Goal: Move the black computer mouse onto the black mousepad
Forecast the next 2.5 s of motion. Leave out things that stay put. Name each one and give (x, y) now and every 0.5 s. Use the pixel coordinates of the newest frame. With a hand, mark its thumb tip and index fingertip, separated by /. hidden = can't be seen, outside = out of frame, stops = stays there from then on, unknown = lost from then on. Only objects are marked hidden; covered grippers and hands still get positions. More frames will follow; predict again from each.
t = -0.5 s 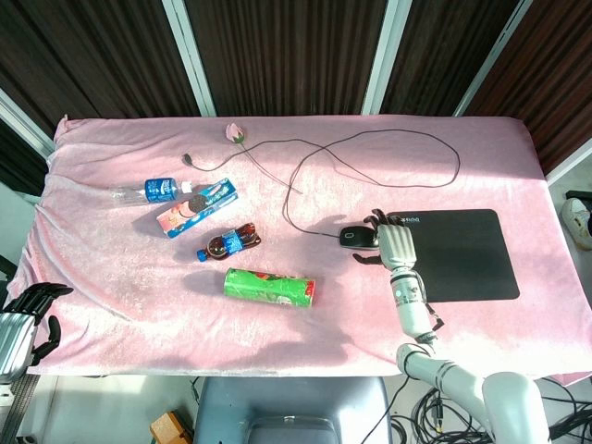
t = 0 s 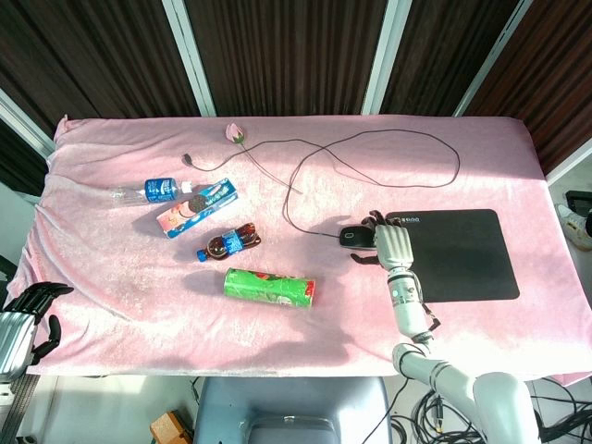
black wired computer mouse: (361, 238) (370, 238) (427, 241) (456, 257) stops
right robot hand: (351, 255)/(362, 222) (358, 248)/(374, 225) (419, 252)/(434, 227) (447, 268)/(462, 245) (448, 268)/(464, 218) (457, 312)/(487, 252)

